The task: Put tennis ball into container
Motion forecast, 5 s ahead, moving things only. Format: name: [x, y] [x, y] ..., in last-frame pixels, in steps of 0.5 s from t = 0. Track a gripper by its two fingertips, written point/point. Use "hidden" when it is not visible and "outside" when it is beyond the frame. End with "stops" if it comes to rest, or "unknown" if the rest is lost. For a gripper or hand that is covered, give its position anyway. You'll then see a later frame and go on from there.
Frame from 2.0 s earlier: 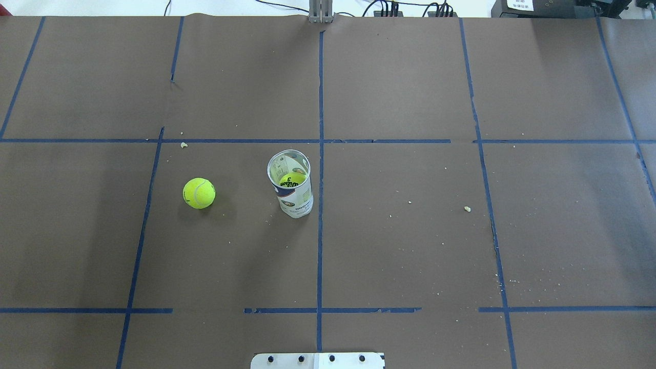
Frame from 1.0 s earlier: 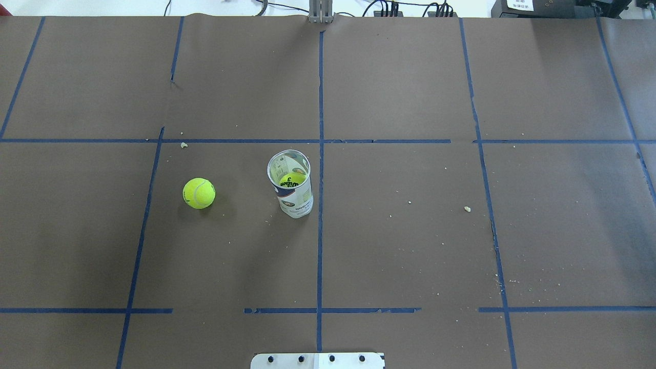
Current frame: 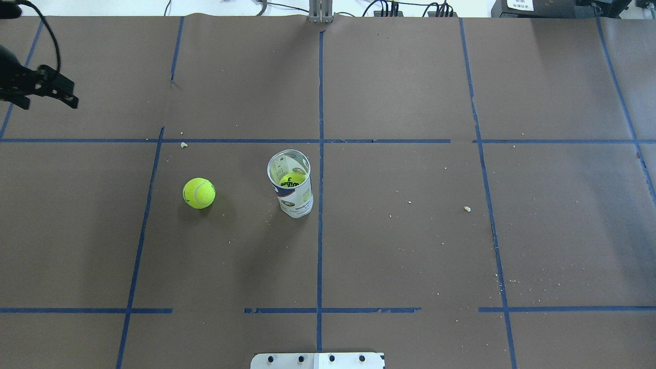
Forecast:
yellow tennis ball: [199, 193] [199, 193] [199, 193] [199, 193] [199, 193] [199, 193] [199, 193] [200, 193] [180, 178] [186, 173] [266, 164]
robot's left gripper: [59, 115]/[104, 115] [108, 144]/[152, 140] [149, 163]/[190, 159] [167, 177]/[205, 174] [173, 187]/[211, 184] [174, 191]/[211, 189] [176, 193]/[213, 190] [186, 194]/[212, 193] [159, 178]/[188, 175] [190, 177]/[224, 170] [255, 169]/[286, 162]

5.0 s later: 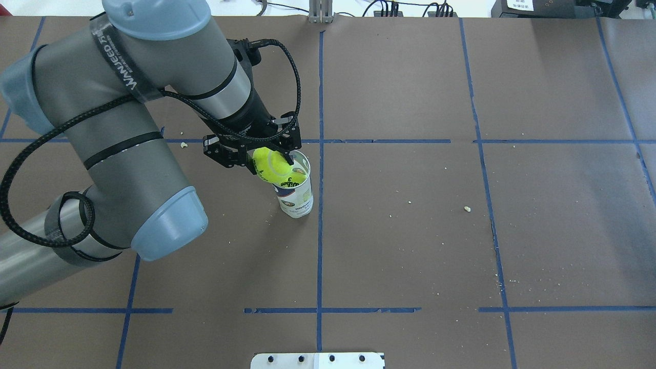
yellow tennis ball: [272, 163] [277, 161] [285, 163] [290, 173] stops
robot's left gripper: [256, 169]/[287, 161] [266, 165]/[297, 158] [262, 162]/[302, 152] [251, 157]/[299, 145] [183, 119]/[231, 103] [62, 95]/[109, 91] outside outside outside outside outside

